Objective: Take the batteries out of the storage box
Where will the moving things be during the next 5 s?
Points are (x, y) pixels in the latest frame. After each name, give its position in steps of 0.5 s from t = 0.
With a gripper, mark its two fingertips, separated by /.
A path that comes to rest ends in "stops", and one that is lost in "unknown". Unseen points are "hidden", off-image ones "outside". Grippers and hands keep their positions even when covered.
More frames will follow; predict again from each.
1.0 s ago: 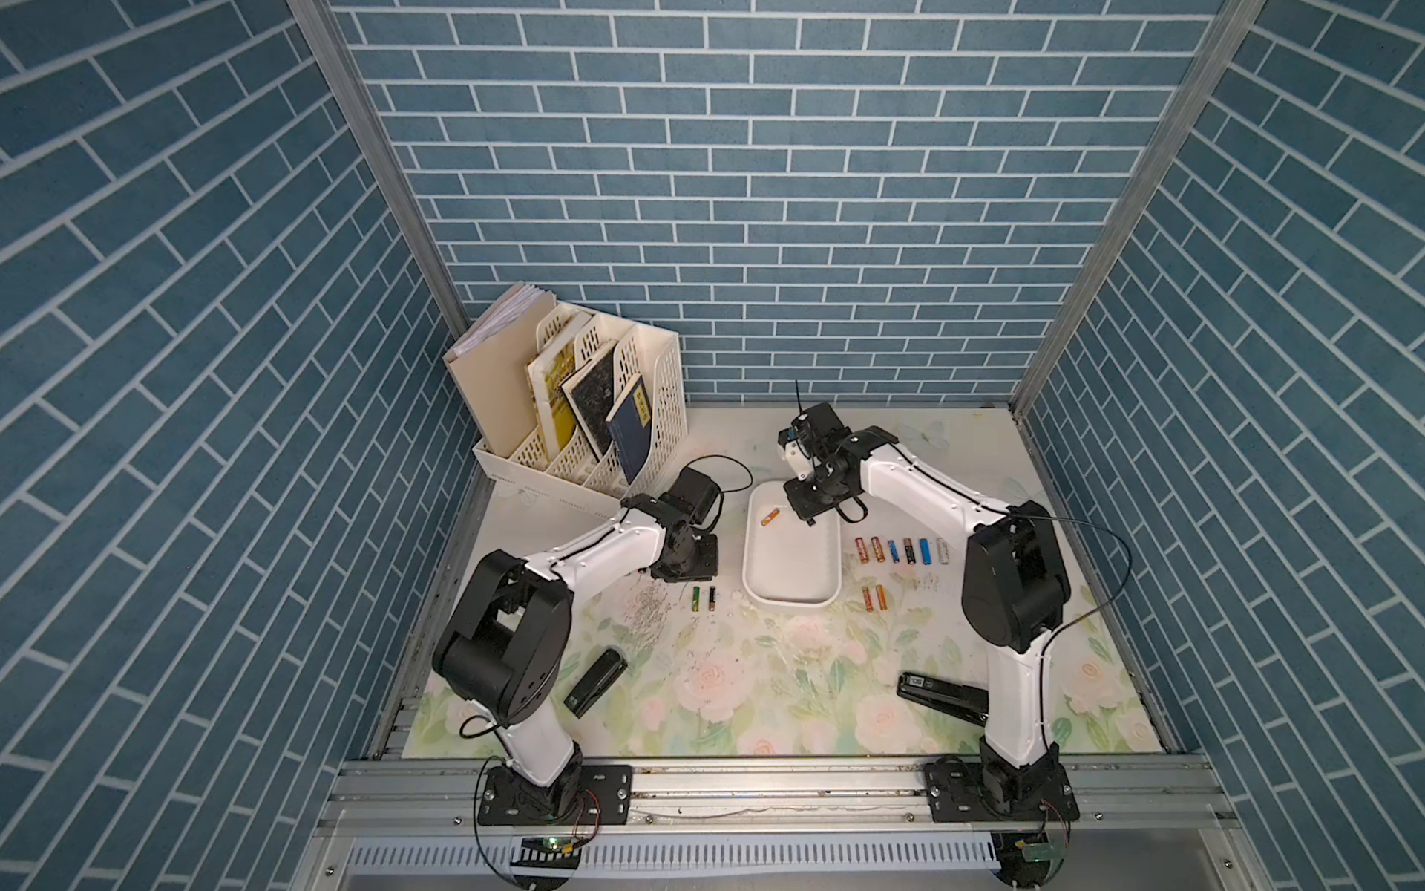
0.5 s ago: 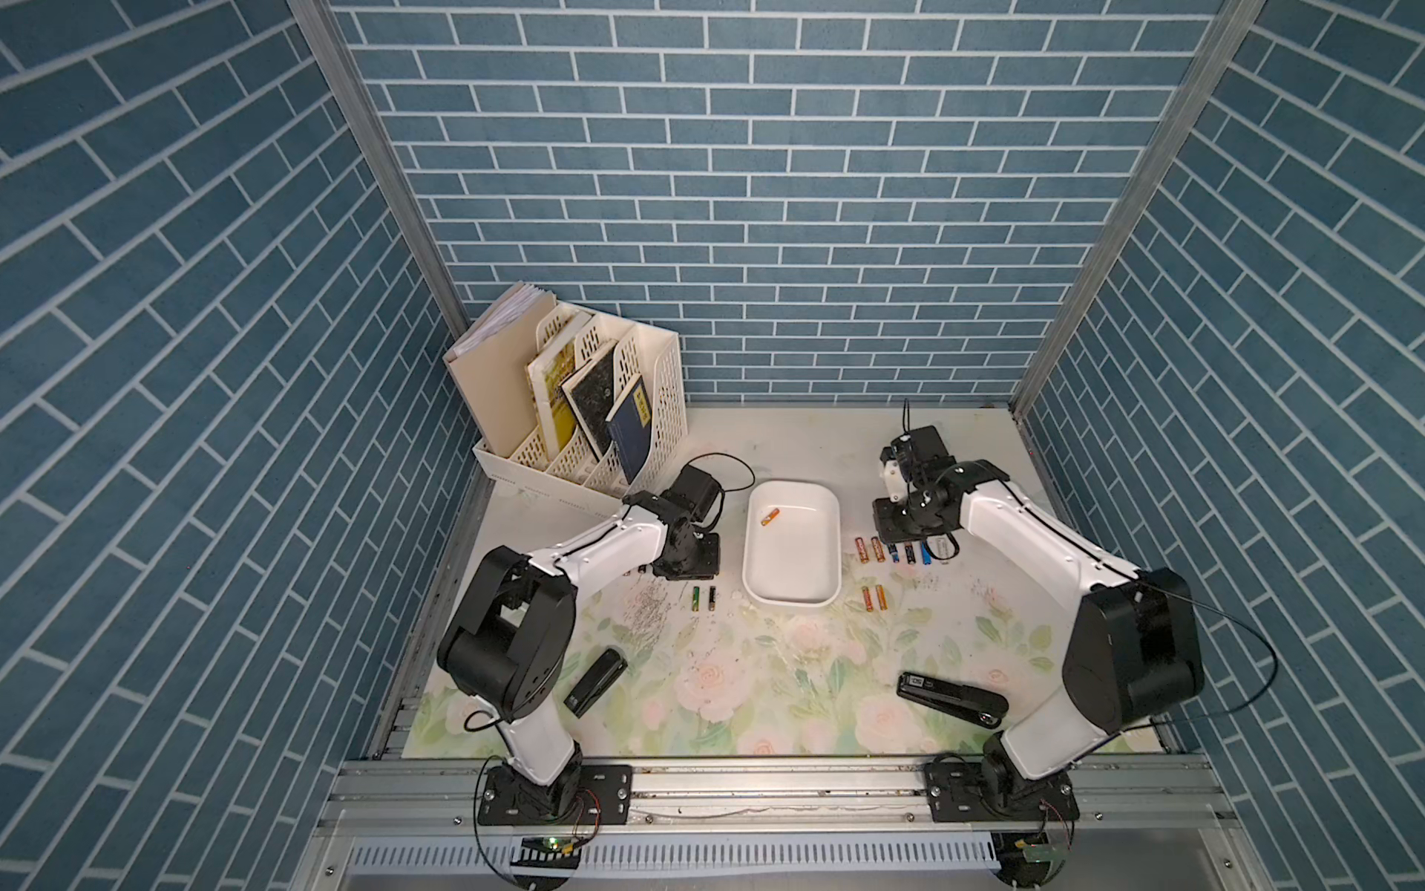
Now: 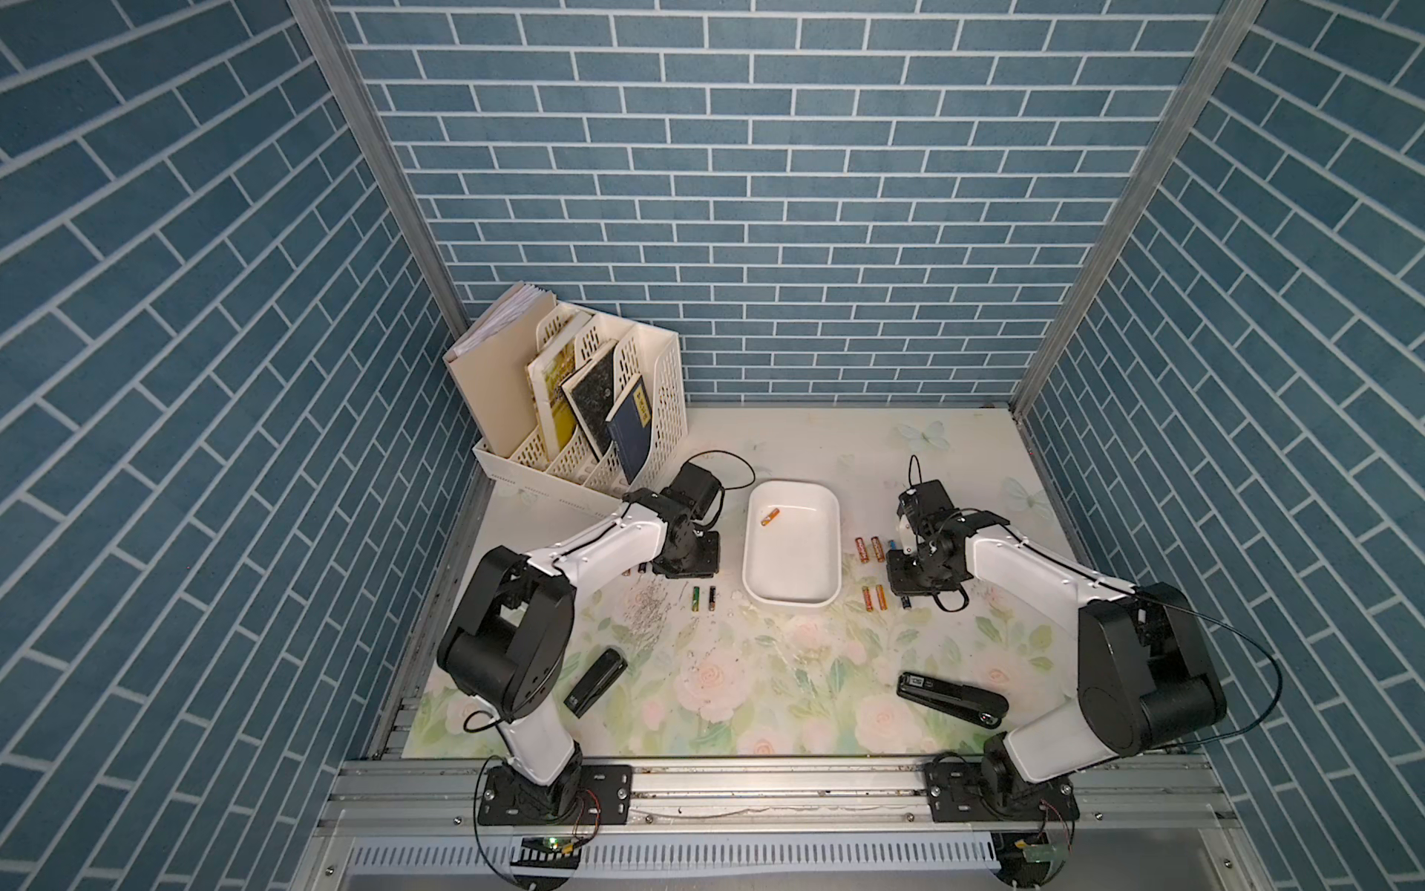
robot's left gripper: (693, 570)/(710, 569) (691, 571)/(709, 570) (691, 571)/(709, 570) (691, 571)/(709, 570) (690, 571)/(709, 571) (689, 548)/(710, 548) (710, 473)/(732, 475) (768, 475)/(789, 481) (771, 490)/(790, 498) (767, 502)/(786, 510) (768, 508)/(786, 516)

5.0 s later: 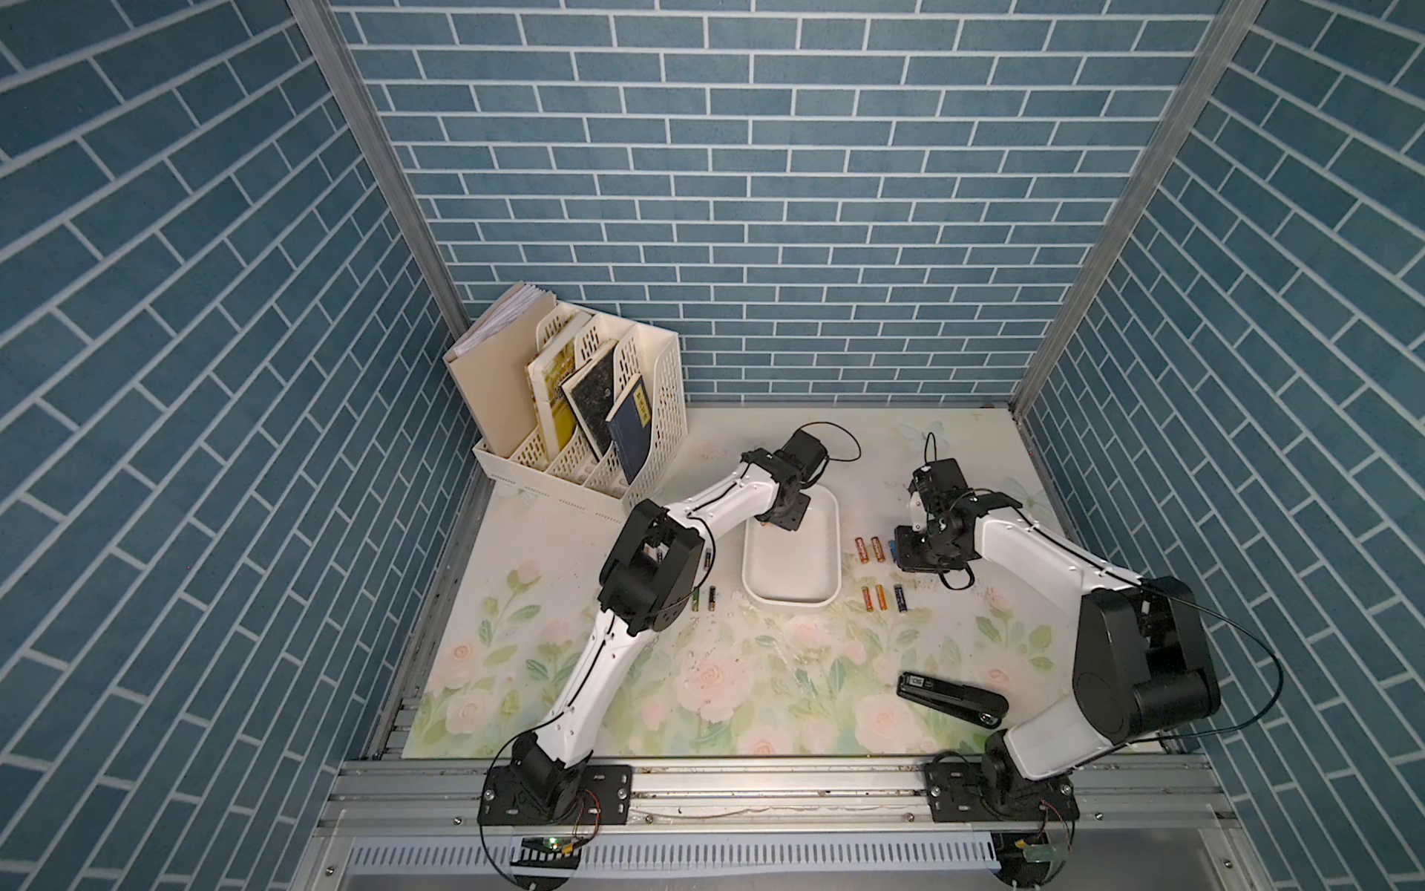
orange battery: hidden hidden (790, 532) (792, 535) (785, 528) hidden (679, 593) stops
robot's left gripper: (768, 508)/(786, 516) (773, 515)/(786, 521) (784, 525)/(791, 528) (800, 535)/(806, 537) (796, 517)/(802, 519) (739, 525)/(746, 526) (682, 579)/(689, 579) (678, 591)/(685, 590) (676, 595)/(686, 594) (664, 589)/(689, 587) (566, 514)/(627, 506)
robot's right gripper: (900, 561)/(914, 562) (900, 561)/(914, 562) (900, 560)/(913, 561) (899, 562)/(913, 562) (896, 560)/(910, 561) (892, 558)/(905, 559) (891, 559)/(904, 560) (891, 559)/(904, 560) (891, 560)/(905, 561) (890, 556)/(905, 557) (894, 486)/(948, 489)

